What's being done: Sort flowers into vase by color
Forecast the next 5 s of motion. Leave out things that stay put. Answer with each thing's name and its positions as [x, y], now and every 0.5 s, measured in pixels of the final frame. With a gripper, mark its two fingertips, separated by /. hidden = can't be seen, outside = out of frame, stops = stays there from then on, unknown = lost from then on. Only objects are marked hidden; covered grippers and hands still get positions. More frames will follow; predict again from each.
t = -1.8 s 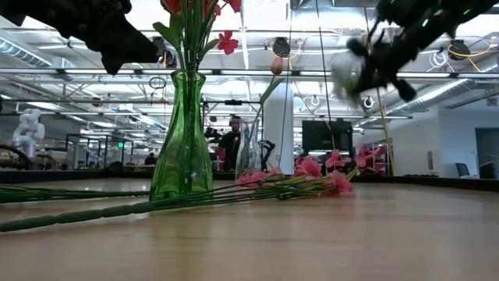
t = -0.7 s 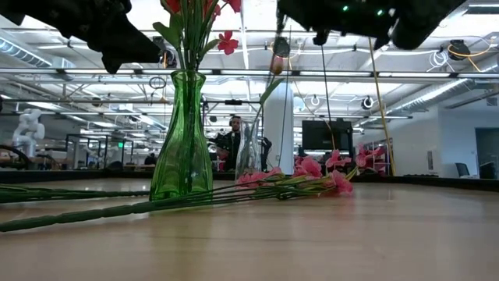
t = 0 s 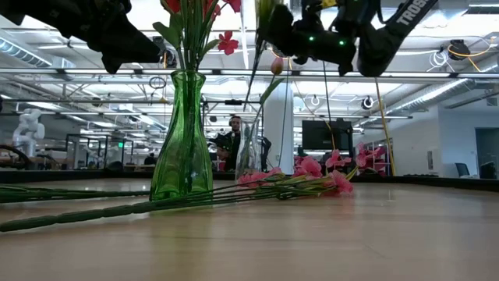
white flower bunch: [262, 27] [256, 55] [253, 73] [251, 90] [254, 94] [249, 97] [245, 100] stops
robot's left gripper: [159, 59]/[159, 50] [159, 59]/[159, 50] [159, 58]/[159, 50] [160, 58]/[159, 50] [160, 58]/[159, 50] [160, 61]/[161, 54] [158, 70]/[162, 64] [146, 124]/[154, 119] [151, 158]/[161, 154] [161, 175]/[171, 173] [157, 187]/[164, 187]
robot's right gripper: [258, 32]/[258, 32] [250, 63]/[250, 63] [242, 96]/[243, 96] [241, 104]/[244, 106] [250, 94]/[255, 98] [266, 88]/[272, 93] [309, 94]/[315, 101] [375, 126]/[385, 129] [363, 122]/[373, 127] stops

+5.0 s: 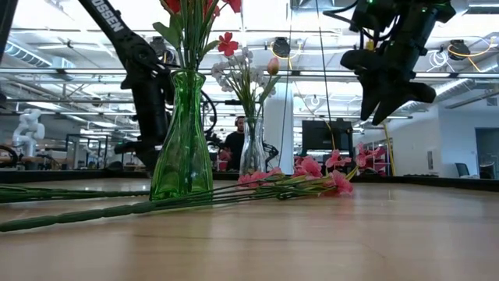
dark red tulip: hidden [164, 142] [152, 45] hidden hidden hidden hidden hidden hidden [187, 20] [189, 51]
robot's left gripper: [157, 187]/[164, 187] [154, 144]/[154, 144] [148, 48]/[148, 48] outside outside outside outside outside outside outside [204, 3]/[204, 3]
robot's right gripper: [363, 121]/[372, 125] [397, 134]/[407, 137] [409, 132]/[416, 144] [411, 123]/[418, 137] [411, 124]/[417, 137] [410, 124]/[416, 137] [403, 124]/[410, 137] stops

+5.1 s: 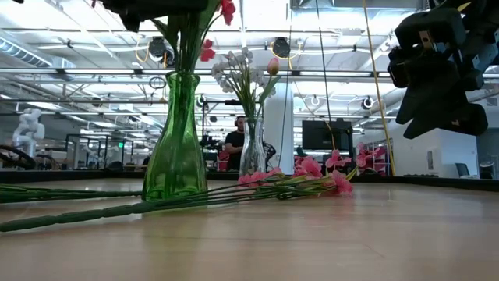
dark red tulip: [189, 59] [193, 70] [194, 73] stops
pink flower bunch: [246, 193] [246, 193] [246, 193] [246, 193] [246, 193] [246, 193] [246, 193] [246, 193] [250, 194] [271, 198] [292, 203]
robot's left gripper: [205, 1]/[205, 1] [206, 3]/outside outside outside [88, 74]/[82, 67] [58, 107]/[51, 102] [50, 111]/[41, 108] [45, 112]/[36, 108] stops
robot's right gripper: [400, 124]/[407, 137] [400, 124]/[407, 137] [400, 124]/[407, 137] [399, 123]/[406, 136] [398, 121]/[408, 135] [359, 80]/[365, 86] [343, 144]/[353, 147] [281, 158]/[310, 172] [268, 142]/[306, 158] [259, 182]/[301, 190] [294, 208]/[340, 208]

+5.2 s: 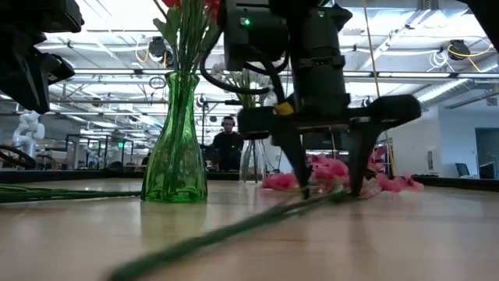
pink flower bunch: [300, 205] [332, 203] [368, 176] [350, 63] [334, 55] [296, 39] [260, 25] [250, 66] [249, 74] [255, 73] [268, 78]
clear glass vase: [253, 151] [253, 151] [253, 151] [253, 151] [253, 151] [253, 151] [253, 151] [253, 151] [257, 151] [261, 151] [268, 151]
robot's left gripper: [45, 112]/[35, 108] [42, 112]/[32, 108] [43, 112]/[33, 108] [54, 111]/[46, 107] [69, 108]/[62, 105] [80, 106]/[75, 103] [83, 105]/[78, 103] [83, 105]/[78, 102] [83, 105]/[78, 102] [84, 104]/[79, 101] [87, 101]/[82, 97]
robot's right gripper: [323, 204]/[367, 198] [342, 201]/[374, 194] [356, 169]/[359, 169] [355, 68]/[355, 68] [332, 60]/[332, 60] [292, 37]/[292, 37] [259, 18]/[259, 18] [245, 56]/[245, 56] [244, 72]/[244, 72] [253, 61]/[253, 61] [266, 73]/[266, 73]

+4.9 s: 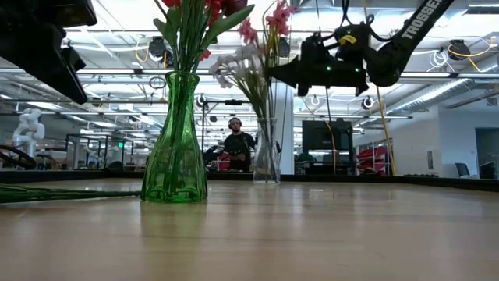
pink flower bunch: [268, 76] [269, 85] stops
robot's left gripper: [86, 101]/[81, 98] [89, 97]/[85, 94] [90, 96]/[86, 92] [90, 96]/[86, 92] [89, 96]/[84, 92] [69, 99]/[62, 94] [64, 99]/[57, 94] stops
robot's right gripper: [266, 70]/[266, 70] [265, 82]/[265, 82] [266, 77]/[268, 81] [289, 70]/[291, 76] [339, 93]/[343, 98] [365, 96]/[366, 97] [415, 117]/[415, 117] outside outside outside outside

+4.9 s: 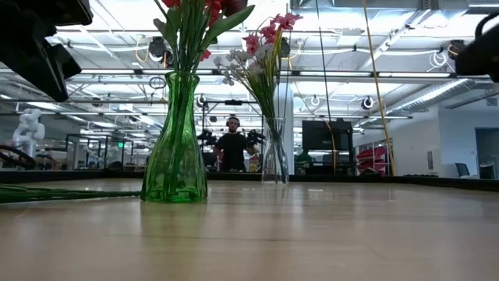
yellow tulip: hidden hidden [487, 183] [456, 187] [367, 171] [332, 97] [318, 57] [304, 63] [289, 78] [279, 90] [275, 97]
robot's left gripper: [65, 99]/[57, 94] [65, 99]/[58, 94] [65, 99]/[58, 93] [71, 99]/[64, 94] [70, 99]/[63, 94] [71, 100]/[64, 95] [87, 97]/[82, 93] [100, 94]/[96, 90] stops
robot's right gripper: outside outside outside outside [336, 163]/[336, 163] [310, 84]/[310, 84] [322, 44]/[322, 44] [307, 36]/[307, 36] [288, 50]/[288, 50] [278, 74]/[278, 74] [274, 89]/[274, 89]

